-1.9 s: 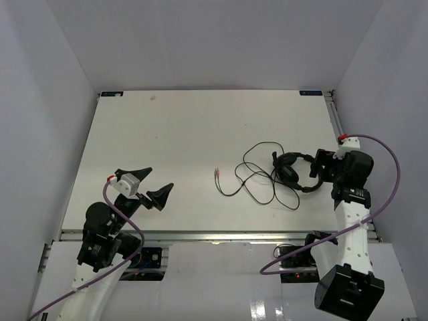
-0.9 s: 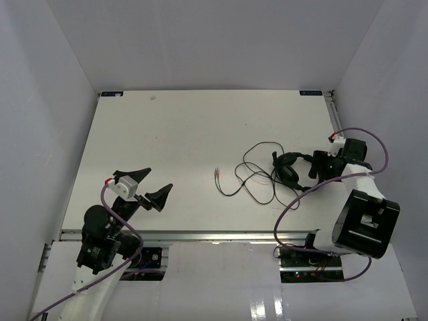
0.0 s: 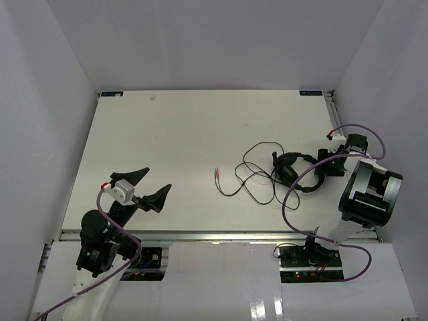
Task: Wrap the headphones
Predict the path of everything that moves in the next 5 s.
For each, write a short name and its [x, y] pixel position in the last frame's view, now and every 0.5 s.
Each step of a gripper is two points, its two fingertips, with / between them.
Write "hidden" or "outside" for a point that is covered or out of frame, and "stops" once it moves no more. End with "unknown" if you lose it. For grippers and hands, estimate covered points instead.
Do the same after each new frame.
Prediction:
black headphones: [297, 172] [298, 172] [292, 175] [281, 171] [274, 153] [270, 144] [269, 132] [269, 127] stops
black headphone cable with plugs: [259, 178] [259, 178] [259, 179] [255, 180] [252, 178] stops
robot's left gripper: [149, 167]/[170, 182] [149, 167]/[170, 182] [150, 168]/[170, 182] [174, 170]/[188, 179] [201, 184]/[211, 195] [231, 185]/[245, 199] [246, 180]/[259, 198] [261, 171]/[274, 189] [265, 164]/[278, 179] [252, 175]/[264, 192] [266, 156]/[274, 164]
robot's right gripper: [315, 173]/[326, 173] [318, 175]/[323, 174] [314, 174]/[315, 174] [308, 161]/[309, 161] [303, 142]/[304, 142] [299, 140]/[300, 140] [296, 127]/[297, 127] [294, 123]/[296, 123] stops

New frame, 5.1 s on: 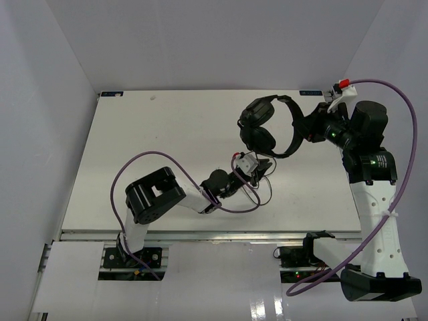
black headphones: [269, 126] [268, 136] [269, 165] [273, 185] [272, 199] [272, 195] [271, 186] [268, 174] [269, 162] [265, 156] [261, 157]
black headphone cable with plugs: [249, 177] [248, 179] [245, 182] [244, 182] [244, 184] [243, 183] [242, 183] [243, 185] [243, 185] [242, 181] [242, 179]
robot's left gripper: [270, 160]/[272, 163] [266, 181]/[266, 181] [252, 175]/[252, 175] [240, 177]/[240, 177] [238, 201]/[238, 201] [239, 195]/[239, 195] [240, 188]/[241, 186] [242, 179]/[241, 178] [246, 174]/[246, 174] [256, 144]/[256, 143] [261, 135]/[261, 134]
robot's right gripper: [294, 121]/[295, 121] [289, 122]/[290, 121] [281, 140]/[281, 139] [284, 158]/[285, 157] [281, 169]/[282, 168] [283, 160]/[284, 159] [286, 158]/[287, 156] [289, 151]/[291, 149] [294, 143]/[295, 142] [297, 135]/[298, 135] [289, 140]/[290, 139]

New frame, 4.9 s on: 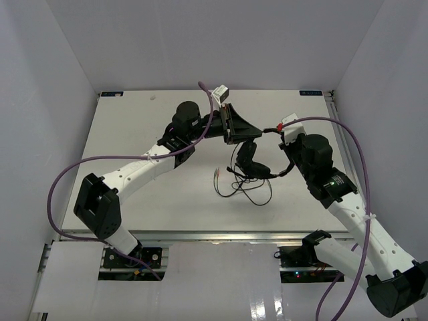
black headphones: [261, 156] [257, 164] [251, 170] [253, 157] [253, 145] [259, 132] [261, 124] stops
black headphone cable with plugs: [242, 179] [242, 179] [245, 179] [245, 177] [247, 173] [250, 171] [256, 170] [258, 170] stops
robot's left gripper: [261, 133]/[262, 132] [247, 131]/[248, 130] [258, 132]/[259, 130] [265, 136]/[265, 135] [270, 144]/[270, 143] [272, 167]/[273, 167] [266, 184]/[269, 187] [236, 188]/[247, 202] [270, 182]/[279, 200] [278, 182]/[287, 196] [284, 190]/[284, 190]
robot's right gripper: [289, 140]/[291, 139] [281, 145]/[282, 144] [273, 149]/[274, 148] [281, 144]/[282, 143] [282, 137]/[284, 137] [287, 129]/[288, 129] [290, 123]/[292, 123] stops

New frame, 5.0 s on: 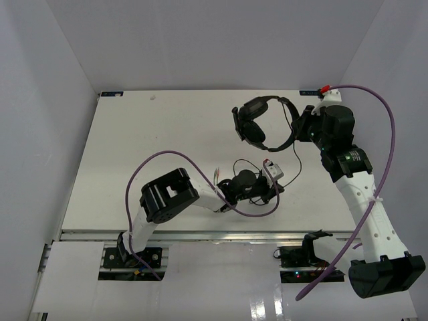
black headphones: [263, 123] [265, 124] [264, 127] [264, 128] [262, 126] [261, 131] [263, 160] [267, 190] [255, 177] [246, 162] [245, 141]
black headphone cable with plugs: [260, 170] [258, 171] [257, 171] [250, 172] [248, 175] [246, 176] [240, 182] [238, 185] [238, 182] [240, 178] [246, 171]
robot's left gripper: [284, 190]/[284, 190] [262, 199]/[262, 199] [259, 204]/[259, 204] [241, 213]/[241, 213] [246, 217]/[246, 217] [242, 203]/[242, 203] [228, 185]/[228, 185] [230, 163]/[230, 163] [230, 173]/[230, 173] [243, 156]/[243, 156] [262, 146]/[263, 146]
robot's right gripper: [293, 123]/[294, 123] [295, 123]/[297, 123] [295, 125]/[297, 125] [294, 126]/[296, 126] [289, 124]/[291, 124] [286, 122]/[288, 122] [280, 132]/[281, 131] [277, 161]/[278, 160] [269, 157]/[269, 156] [270, 141]/[271, 140] [272, 127]/[274, 126]

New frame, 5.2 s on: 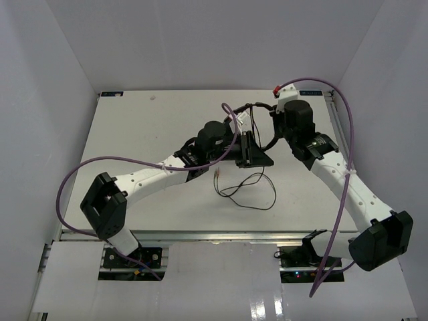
black headphones: [247, 129] [251, 123] [255, 123] [259, 128] [264, 173] [264, 195] [257, 178] [252, 164] [248, 161] stops
black headphone cable with plugs: [249, 168] [251, 170] [252, 170] [252, 170] [246, 183] [247, 187] [243, 180] [242, 173] [238, 174] [236, 172] [236, 169]
robot's left gripper: [271, 164]/[274, 163] [261, 203]/[266, 210] [247, 206]/[248, 207] [238, 203]/[238, 203] [226, 173]/[226, 173] [235, 179]/[235, 179] [240, 173]/[240, 172] [247, 143]/[247, 142] [253, 142]/[254, 141] [261, 154]/[262, 152] [256, 139]/[257, 139]
robot's right gripper: [277, 121]/[278, 120] [280, 119]/[281, 119] [284, 117]/[285, 116] [280, 120]/[281, 120] [277, 146]/[278, 144] [273, 162]/[273, 160] [273, 142]/[274, 140] [274, 135]/[275, 133] stops

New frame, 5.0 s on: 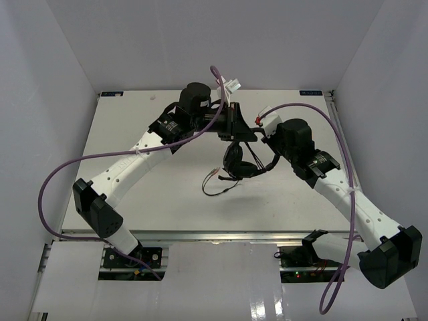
black headphones: [248, 158] [249, 162] [249, 166] [250, 169] [251, 165] [251, 157] [250, 157] [246, 162] [244, 155] [247, 137] [249, 133]
black headphone cable with plugs: [236, 169] [237, 175] [236, 180] [235, 183] [235, 180] [237, 174] [238, 170] [239, 168] [240, 166] [244, 160] [247, 161]
robot's left gripper: [256, 139]/[257, 139] [240, 154]/[241, 155] [230, 159]/[232, 159] [222, 164]/[222, 164] [217, 168]/[217, 168] [239, 162]/[239, 162] [236, 139]/[236, 139] [242, 130]/[242, 130] [243, 131]/[243, 131] [249, 141]/[249, 141] [264, 166]/[266, 166]
robot's right gripper: [272, 137]/[273, 136] [269, 140]/[270, 139] [266, 143]/[267, 142] [266, 144]/[266, 143] [269, 140]/[270, 139] [274, 132]/[275, 131] [274, 136]/[275, 135] [269, 141]/[270, 140] [270, 140]/[271, 139] [273, 123]/[275, 122] [281, 123]/[283, 122]

